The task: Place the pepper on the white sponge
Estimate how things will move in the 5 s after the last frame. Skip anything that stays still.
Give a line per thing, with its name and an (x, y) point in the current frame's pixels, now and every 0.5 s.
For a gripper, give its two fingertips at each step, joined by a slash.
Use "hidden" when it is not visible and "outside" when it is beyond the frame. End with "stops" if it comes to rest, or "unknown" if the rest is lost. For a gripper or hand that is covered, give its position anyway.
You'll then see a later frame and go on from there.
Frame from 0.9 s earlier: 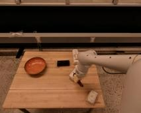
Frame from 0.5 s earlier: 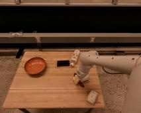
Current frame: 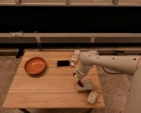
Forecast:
dark red pepper: (79, 81) (78, 80) (80, 82) (82, 84) (86, 87) (93, 96) (93, 99) (95, 100) (96, 99) (94, 99) (89, 98)
white sponge: (92, 98) (92, 100) stops
robot's right gripper: (76, 81)/(77, 81) (74, 80)/(75, 79) (74, 80)/(75, 79) (75, 81)/(76, 81) (84, 88)/(84, 88) (90, 96)/(90, 95) (90, 99)/(90, 98) (91, 98)/(92, 97) (89, 100)/(96, 95) (85, 102)/(96, 93) (84, 102)/(95, 93)

